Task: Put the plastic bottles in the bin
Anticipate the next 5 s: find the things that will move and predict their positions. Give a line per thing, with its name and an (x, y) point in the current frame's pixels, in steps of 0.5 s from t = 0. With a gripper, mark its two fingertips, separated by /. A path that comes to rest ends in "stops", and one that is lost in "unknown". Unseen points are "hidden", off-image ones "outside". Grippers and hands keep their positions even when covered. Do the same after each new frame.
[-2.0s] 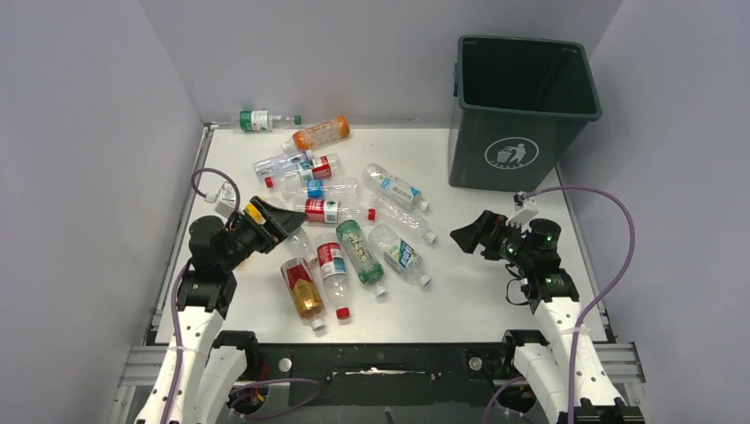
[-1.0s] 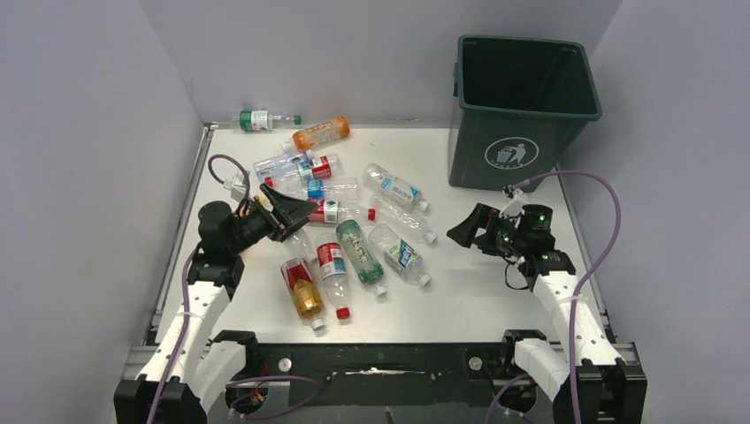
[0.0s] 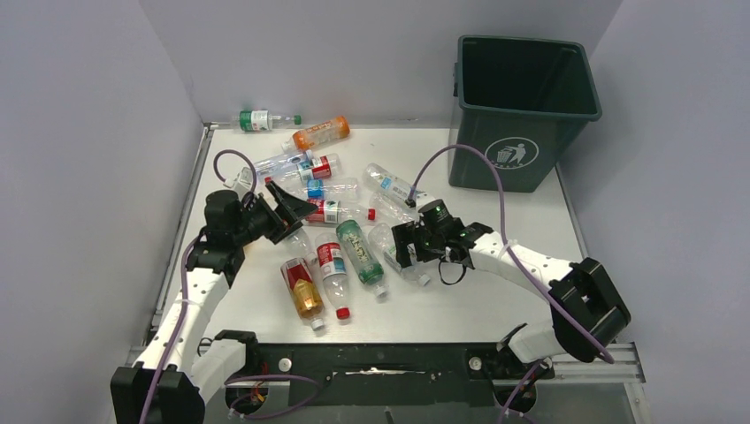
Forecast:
clear bottle with blue-green label: (398, 254) (404, 247) (406, 245) (400, 208) (401, 149) (410, 114) (445, 79) (505, 42) (547, 19) hidden hidden
robot's left gripper: (302, 222)/(316, 207) (303, 226)/(317, 211) (304, 226)/(318, 212) (304, 228)/(318, 214) (314, 243)/(326, 229) (311, 241)/(324, 228) (312, 245)/(326, 232) (315, 249)/(328, 236) (316, 252)/(330, 238) (317, 248)/(332, 235) (315, 245)/(331, 233)
robot's right gripper: (400, 258)/(428, 248) (397, 263)/(425, 250) (402, 262)/(421, 252) (397, 225)/(417, 216) (396, 171)/(419, 162) (403, 131)/(427, 123) (438, 95)/(466, 89) (508, 56)/(536, 58) (521, 42)/(554, 50) (504, 51)/(541, 57) (405, 133)/(440, 124)

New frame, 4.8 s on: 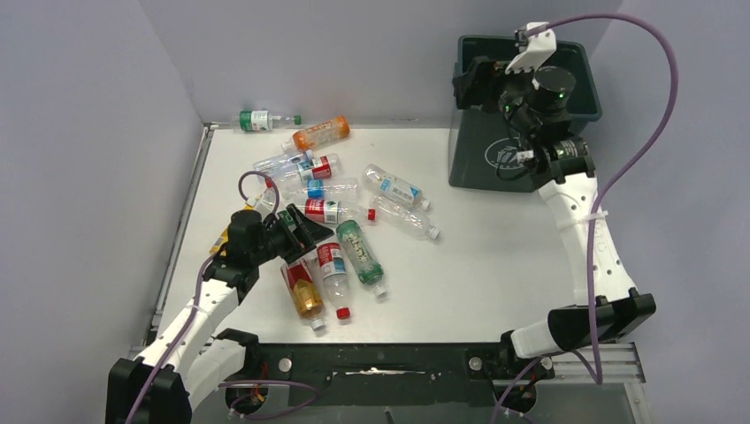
green tea bottle: (361, 257) (361, 257) (361, 257) (361, 257) (361, 257) (361, 257) (361, 257) (361, 256) (363, 252) (359, 239) (376, 191)
robot's left gripper: (316, 244)/(331, 232) (313, 243)/(329, 233) (309, 246)/(325, 239) (306, 246)/(324, 237) (306, 246)/(323, 239) (310, 256)/(328, 249) (298, 249)/(318, 240) (289, 254)/(312, 241) (282, 258)/(306, 244) (281, 262)/(306, 249) (282, 262)/(307, 250)
robot's right gripper: (453, 80)/(491, 76) (375, 202)/(406, 189) (373, 210)/(405, 203) (368, 200)/(400, 195) (371, 205)/(404, 206) (366, 197)/(399, 199) (385, 228)/(420, 225) (377, 252)/(408, 241) (355, 262)/(382, 250) (351, 257)/(364, 251) (356, 209)/(371, 201)

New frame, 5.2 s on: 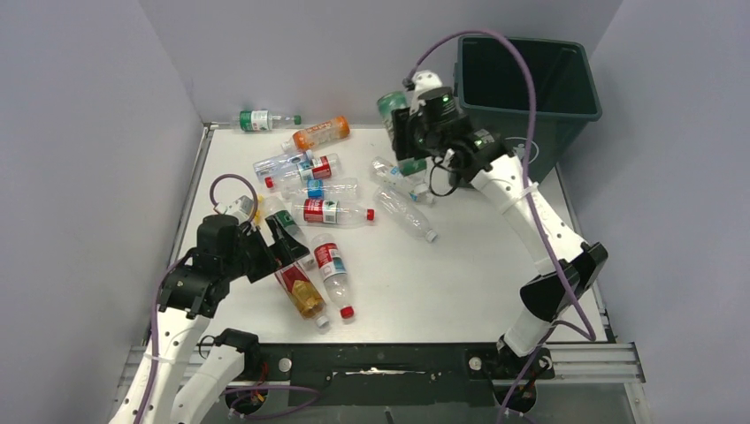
green tea bottle: (403, 138) (472, 66) (540, 46) (557, 82) hidden hidden hidden hidden hidden hidden hidden
clear bottle with red label and red cap: (334, 274) (334, 274) (334, 274) (334, 274) (334, 274) (334, 274) (334, 274) (334, 274) (331, 273) (333, 271) (346, 243)
robot's left gripper: (282, 263)/(307, 250) (283, 265)/(309, 251) (284, 264)/(309, 251) (284, 264)/(309, 250) (285, 260)/(310, 246) (286, 264)/(311, 250) (288, 266)/(312, 253) (281, 273)/(306, 259) (273, 294)/(299, 275) (272, 302)/(298, 282) (276, 299)/(301, 278)
robot's right gripper: (396, 145)/(413, 141) (464, 68)/(484, 69) (544, 20)/(566, 27) (545, 49)/(575, 62) (476, 38)/(515, 40) (368, 194)/(399, 183) (339, 277)/(368, 264) (322, 288)/(349, 277) (326, 288)/(348, 279) (333, 285)/(347, 279) (347, 259)/(361, 252)

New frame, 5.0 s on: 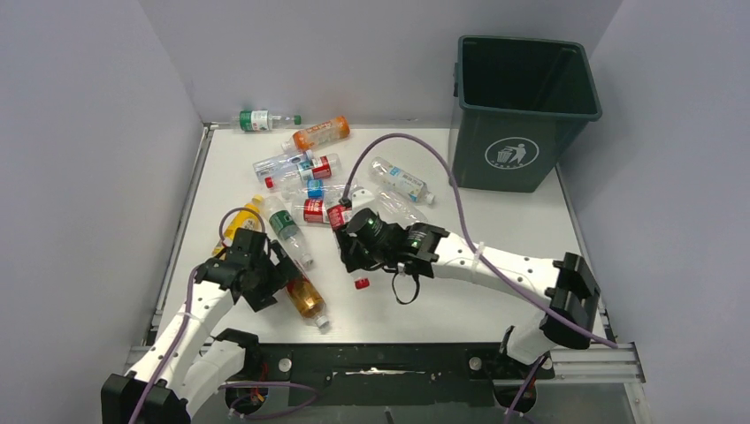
clear bottle with red label and red cap: (347, 241) (431, 126) (521, 52) (546, 43) (503, 96) hidden hidden hidden hidden hidden hidden
amber bottle with red-gold label: (301, 293) (302, 293) (304, 294) (306, 287) (315, 257) (324, 238) (338, 234) (364, 242) (384, 235) (390, 223) (385, 221)
robot's left gripper: (276, 300)/(301, 278) (280, 299)/(305, 278) (288, 295)/(306, 279) (291, 291)/(307, 278) (299, 256)/(315, 242) (309, 234)/(326, 222) (318, 227)/(336, 216) (351, 244)/(371, 235) (373, 230)/(393, 222) (372, 218)/(391, 209) (373, 217)/(389, 208)
robot's right gripper: (347, 256)/(362, 249) (417, 136)/(435, 133) (505, 76)/(523, 78) (534, 45)/(551, 51) (520, 54)/(547, 65) (491, 88)/(523, 95) (411, 205)/(438, 203) (417, 214)/(442, 208) (415, 223)/(440, 216) (411, 239)/(433, 232) (390, 244)/(410, 237)

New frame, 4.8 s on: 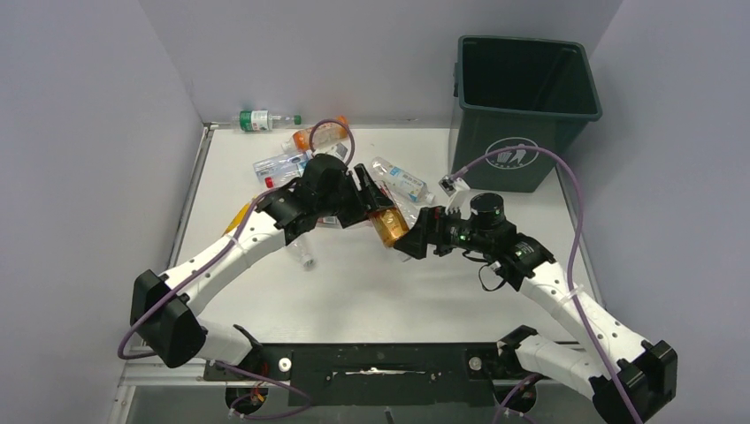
amber bottle with red-gold label: (387, 220) (381, 224) (382, 224) (384, 226) (397, 219) (421, 180) (501, 91) (558, 55) (550, 52) (524, 103) hidden
robot's left gripper: (373, 214)/(390, 205) (370, 218)/(385, 209) (376, 218)/(390, 211) (379, 219)/(392, 213) (378, 216)/(398, 211) (350, 204)/(374, 197) (322, 214)/(349, 205) (279, 225)/(308, 211) (271, 240)/(299, 227) (274, 247)/(302, 234) (288, 250)/(300, 245)
robot's right gripper: (395, 244)/(417, 237) (383, 245)/(400, 239) (376, 245)/(389, 239) (376, 245)/(385, 241) (382, 237)/(395, 234) (405, 198)/(422, 194) (473, 110)/(494, 110) (524, 70)/(546, 76) (523, 58)/(553, 66) (525, 64)/(557, 71) (485, 91)/(519, 92)

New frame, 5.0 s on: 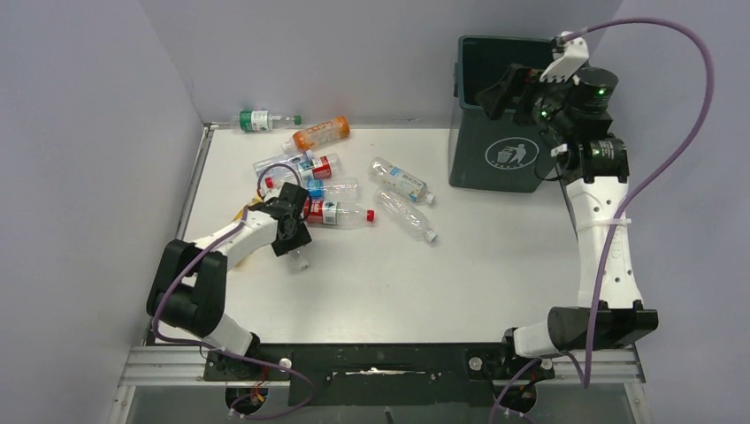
clear bottle with dark green label: (288, 231) (301, 218) (327, 203) (368, 207) (394, 216) (408, 218) (419, 207) (454, 169) (513, 103) (552, 60) (515, 80)
robot's left gripper: (289, 250)/(300, 245) (294, 239)/(307, 234) (323, 224)/(337, 220) (362, 231)/(375, 230) (385, 240)/(397, 242) (394, 245)/(405, 248) (388, 240)/(409, 246) (321, 204)/(351, 201) (251, 200)/(284, 188) (236, 208)/(271, 196) (231, 218)/(265, 209)
robot's right gripper: (480, 95)/(513, 96) (430, 190)/(460, 182) (420, 219)/(446, 216) (405, 202)/(425, 204) (399, 198)/(419, 202) (397, 194)/(415, 198) (405, 191)/(417, 194) (454, 139)/(467, 143) (533, 64)/(545, 72) (570, 32)/(576, 42) (537, 27)/(553, 37)

